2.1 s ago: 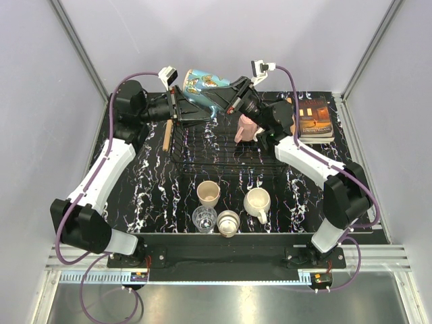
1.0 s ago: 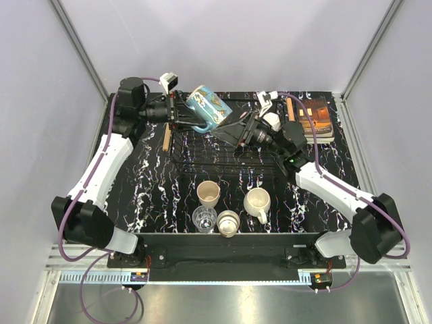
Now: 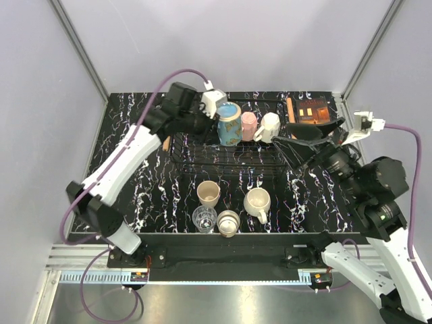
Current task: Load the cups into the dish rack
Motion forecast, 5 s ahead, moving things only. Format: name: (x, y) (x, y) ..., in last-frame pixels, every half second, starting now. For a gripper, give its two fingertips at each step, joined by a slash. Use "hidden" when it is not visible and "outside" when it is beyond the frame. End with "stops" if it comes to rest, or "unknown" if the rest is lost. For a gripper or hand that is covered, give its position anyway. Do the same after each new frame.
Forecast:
blue butterfly mug: (228, 124) (258, 129) (264, 134) (266, 140) (270, 144) (271, 147) stops
robot's left gripper: (217, 139)/(220, 142) (245, 139)/(247, 142) (253, 144)/(255, 146) (255, 149)/(256, 151) (259, 154)/(261, 156) (255, 148)/(265, 162) (254, 142)/(265, 156) (207, 104)/(224, 116) (184, 135)/(202, 142) stops
robot's right gripper: (272, 136)/(285, 124) (269, 141)/(288, 137) (272, 138)/(293, 135) (270, 139)/(291, 137) (271, 140)/(293, 138) (271, 142)/(292, 139) (263, 143)/(285, 140) (252, 163)/(269, 159) (243, 203)/(254, 197) (245, 207)/(255, 202) (245, 208)/(250, 206)

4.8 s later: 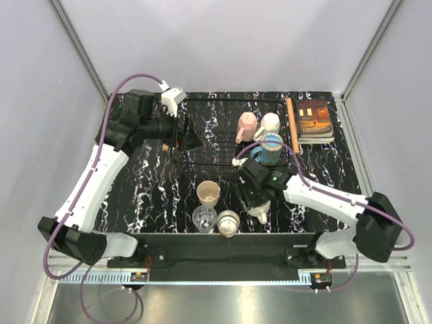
round cream mug: (257, 204) (257, 206) (255, 171) (244, 132) (226, 111) (215, 111) (211, 106) (210, 105) (216, 115) (223, 125) (231, 137)
robot's left gripper: (186, 136)/(202, 144) (186, 131)/(202, 140) (182, 107)/(196, 111) (198, 119)/(198, 111) (208, 133)/(207, 127) (213, 132)/(211, 126) (213, 130)/(213, 127) (211, 129)/(211, 128) (202, 118)/(203, 118) (214, 144)/(216, 146) (221, 150)/(223, 151)
robot's right gripper: (242, 207)/(253, 202) (246, 208)/(246, 208) (243, 167)/(243, 167) (230, 122)/(230, 122) (224, 108)/(224, 108) (213, 109)/(213, 109) (210, 105)/(210, 105) (216, 111)/(217, 112) (247, 129)/(252, 125) (266, 143)/(279, 138) (266, 143)/(283, 141)

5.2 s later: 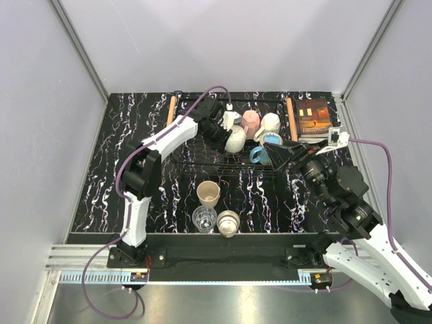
round cream mug: (233, 139) (233, 142) (236, 146) (241, 148) stops
robot's left gripper: (222, 151)/(224, 153) (222, 154)/(224, 156) (223, 157)/(225, 159) (230, 159)/(231, 161) (227, 153)/(233, 161) (219, 145)/(230, 161) (198, 111)/(215, 126) (179, 143)/(197, 157) (176, 145)/(195, 157) (155, 139)/(175, 146) (153, 138)/(173, 144)
robot's right gripper: (265, 142)/(282, 140) (265, 142)/(283, 141) (263, 144)/(282, 142) (261, 143)/(280, 142) (262, 144)/(281, 143) (253, 147)/(273, 145) (225, 192)/(246, 182) (221, 218)/(234, 206) (209, 228)/(219, 214) (196, 228)/(204, 213) (190, 232)/(198, 217)

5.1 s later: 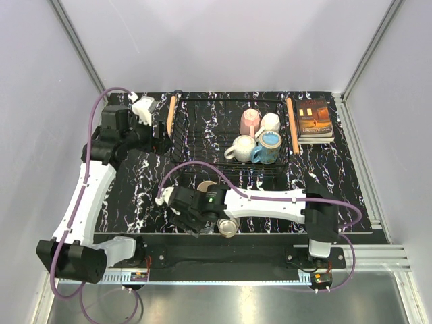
clear glass tumbler: (205, 219) (205, 219) (188, 199) (207, 156) (217, 133) (213, 129) (208, 124) (205, 116) (202, 108) (211, 101) (223, 113)
robot's left gripper: (153, 138)/(173, 144) (153, 135)/(173, 141) (153, 123)/(174, 128) (174, 112)/(185, 113) (189, 119)/(190, 117) (196, 126)/(198, 125) (201, 133)/(203, 134) (202, 134)/(204, 134) (199, 128)/(203, 128) (200, 95)/(212, 98) (215, 117)/(226, 125)
robot's right gripper: (191, 232)/(197, 218) (201, 228)/(202, 227) (186, 215)/(187, 214) (221, 146)/(221, 145) (213, 129)/(213, 129) (210, 125)/(210, 126) (208, 123)/(208, 123) (201, 127)/(201, 127) (212, 127)/(208, 133) (253, 147)/(253, 145) (266, 167)/(271, 162)

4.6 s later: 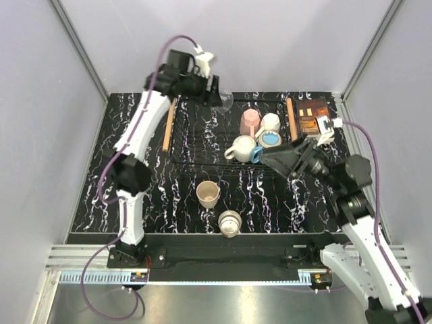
clear glass tumbler: (221, 100) (223, 119) (227, 124) stops
cream cup with brown band: (229, 223) (229, 223) (229, 223) (229, 223) (229, 223) (229, 223) (229, 223) (229, 223) (229, 223) (226, 217) (211, 181)
robot's left gripper: (209, 99)/(222, 104) (214, 116)/(225, 125) (217, 125)/(228, 134) (216, 124)/(230, 137) (216, 122)/(231, 135) (186, 122)/(206, 134) (169, 153)/(189, 165) (161, 150)/(182, 161) (159, 145)/(181, 155) (158, 137)/(181, 148) (167, 119)/(188, 129)
robot's right gripper: (260, 155)/(262, 149) (266, 169)/(272, 164) (265, 169)/(273, 166) (265, 168)/(274, 166) (265, 168)/(274, 166) (253, 184)/(261, 184) (219, 225)/(228, 216) (216, 224)/(225, 214) (220, 227)/(227, 219) (226, 229)/(226, 229) (219, 177)/(219, 177)

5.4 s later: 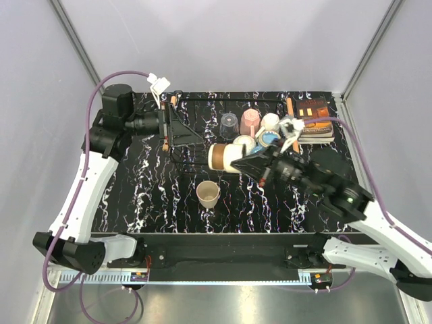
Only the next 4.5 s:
cream cup with brown band: (227, 158) (211, 151) (204, 148) (202, 136) (206, 119) (213, 136) (220, 144) (224, 157) (227, 158) (227, 158)
robot's left gripper: (196, 133)/(202, 138) (200, 139)/(201, 144) (201, 142)/(203, 147) (202, 141)/(201, 145) (199, 114)/(208, 119) (210, 133)/(220, 147) (219, 135)/(226, 150) (223, 148)/(225, 164) (227, 150)/(227, 165) (227, 152)/(227, 166)
robot's right gripper: (233, 162)/(233, 162) (216, 153)/(216, 153) (209, 148)/(209, 148) (210, 143)/(210, 143) (229, 150)/(243, 145) (272, 158)/(288, 154) (276, 161)/(294, 159) (278, 163)/(296, 161) (281, 164)/(299, 162) (281, 163)/(300, 162)

